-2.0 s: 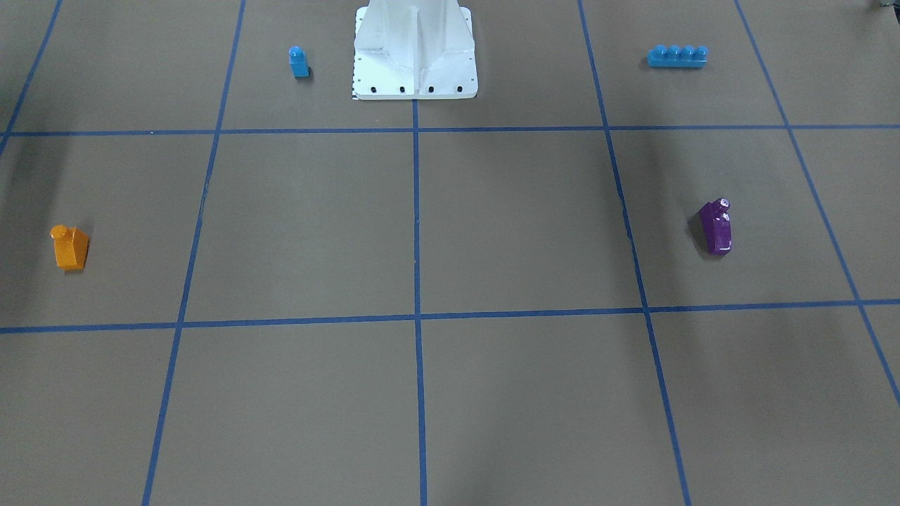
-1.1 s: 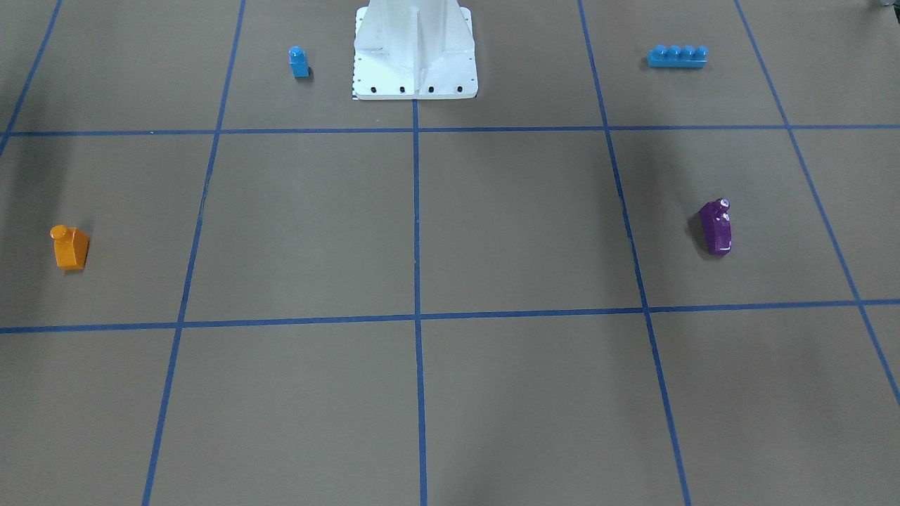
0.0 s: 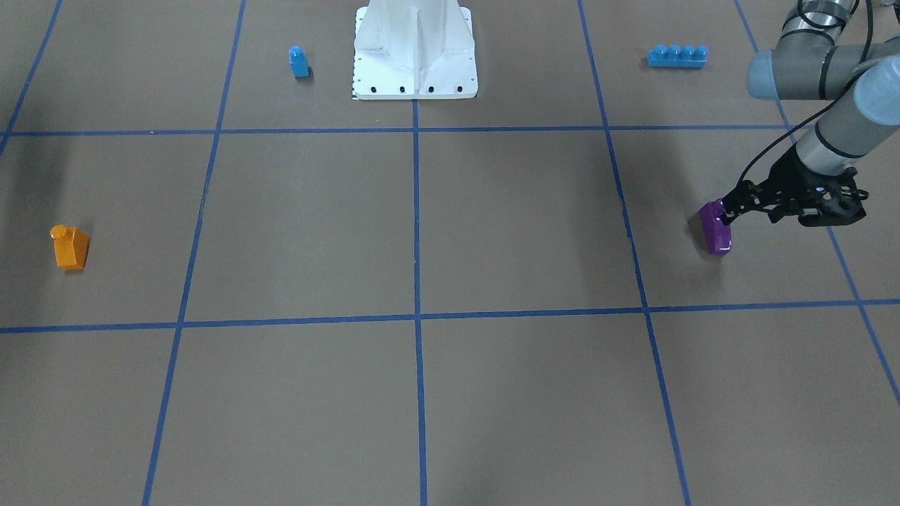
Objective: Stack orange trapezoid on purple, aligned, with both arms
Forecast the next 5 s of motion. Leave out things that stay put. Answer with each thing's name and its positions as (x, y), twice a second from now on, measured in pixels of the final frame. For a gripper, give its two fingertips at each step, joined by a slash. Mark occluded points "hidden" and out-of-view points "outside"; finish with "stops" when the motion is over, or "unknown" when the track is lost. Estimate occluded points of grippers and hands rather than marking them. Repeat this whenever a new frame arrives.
purple trapezoid block: (716, 226) (716, 226) (716, 226) (707, 229) (690, 233) (615, 250) (506, 273) (435, 291) (420, 296) stops
robot's left gripper: (766, 224)/(722, 225) (741, 218)/(697, 219) (733, 216)/(693, 217) (717, 218)/(701, 218) (702, 219)/(685, 216) (621, 240)/(602, 234) (497, 259)/(480, 251) (441, 284)/(424, 276) (432, 287)/(417, 278) (432, 286)/(405, 271) (465, 311)/(413, 285)

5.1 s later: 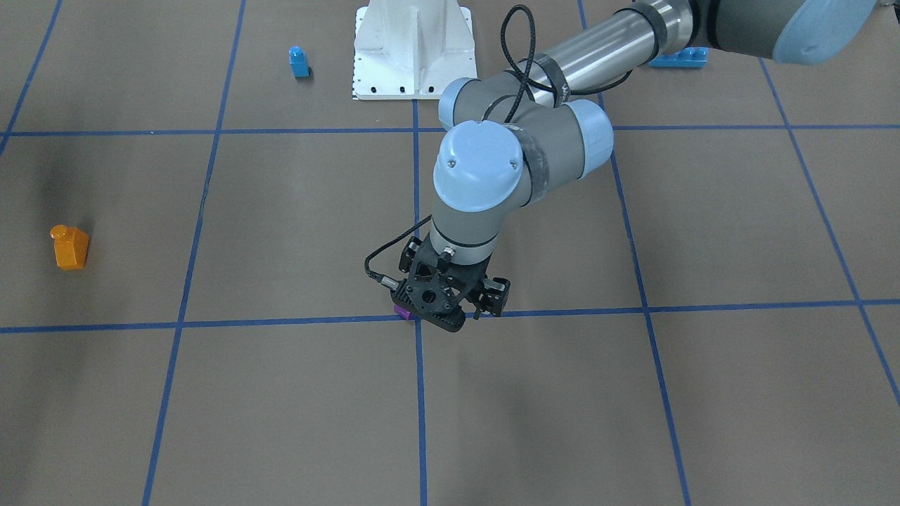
orange trapezoid block: (69, 247) (69, 247) (69, 247) (69, 247) (71, 247) (75, 246) (105, 249) (205, 258) (305, 268) (367, 271) (393, 269)
robot's left gripper: (470, 315)/(418, 288) (515, 313)/(456, 287) (523, 309)/(464, 284) (524, 309)/(464, 283) (527, 307)/(468, 281) (527, 305)/(468, 280) (530, 304)/(471, 279) (607, 315)/(547, 290) (788, 321)/(725, 294) outside/(873, 263) outside/(888, 257)
robot's right gripper: outside (45, 222)/outside (86, 232)/(31, 236) (90, 243)/(35, 249) (94, 250)/(52, 255) (93, 247)/(58, 251) (94, 244)/(76, 247) (124, 266)/(104, 268) (299, 272)/(277, 267) (405, 265)/(387, 255) (428, 275)/(413, 264)

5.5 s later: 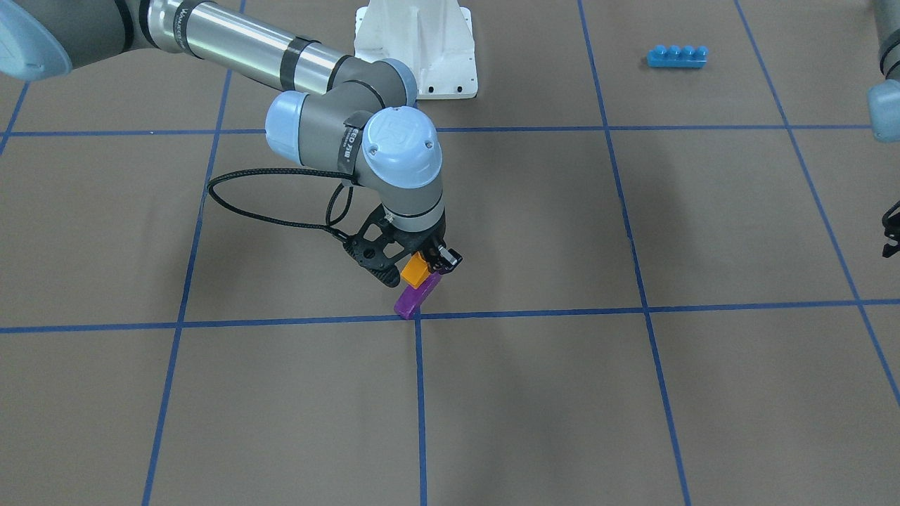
robot's left gripper: outside/(887, 256) outside/(888, 256) outside/(888, 256) outside/(887, 255) outside/(886, 254) outside/(886, 254) outside/(886, 254) outside/(888, 253) outside outside outside
robot's right gripper: (434, 270)/(420, 259) (432, 274)/(418, 263) (436, 274)/(422, 263) (438, 272)/(424, 261) (437, 273)/(423, 262) (438, 275)/(424, 264) (443, 274)/(426, 261) (457, 271)/(413, 242) (313, 251)/(258, 230) (33, 247)/outside outside

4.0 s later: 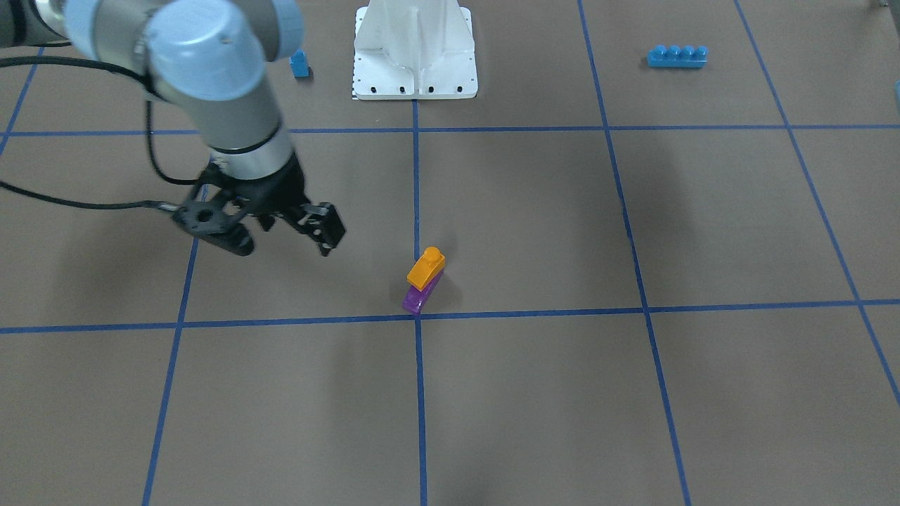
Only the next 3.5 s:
robot's right gripper: (330, 251)/(276, 228) (52, 250)/outside outside outside outside stops

